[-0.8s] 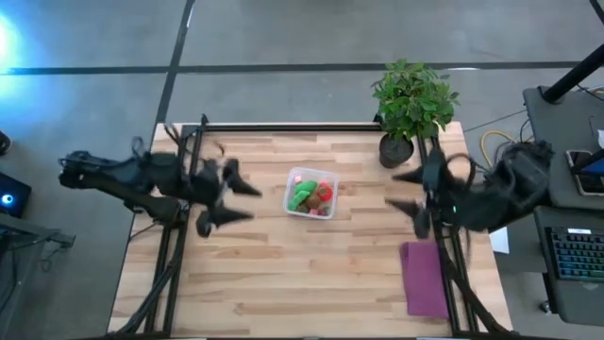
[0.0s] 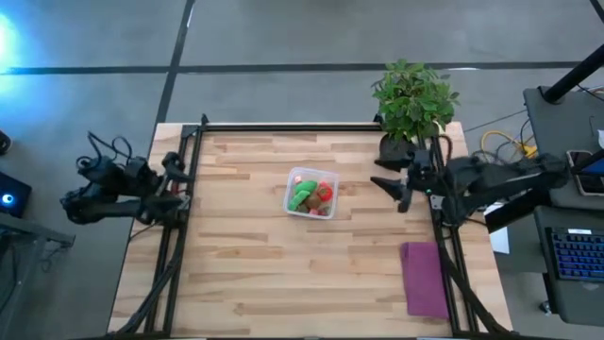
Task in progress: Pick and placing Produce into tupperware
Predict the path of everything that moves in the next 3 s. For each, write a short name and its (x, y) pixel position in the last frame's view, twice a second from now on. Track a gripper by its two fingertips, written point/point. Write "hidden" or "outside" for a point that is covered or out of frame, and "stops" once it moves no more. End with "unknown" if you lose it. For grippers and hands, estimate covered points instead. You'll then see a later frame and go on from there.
robot's left gripper: (195, 181)/(185, 199) (222, 193)/(214, 208) (236, 190)/(233, 200) (241, 194)/(239, 204) stops
robot's right gripper: (371, 178)/(375, 162) (368, 182)/(373, 171) (372, 190)/(377, 180) (375, 199)/(378, 187) stops

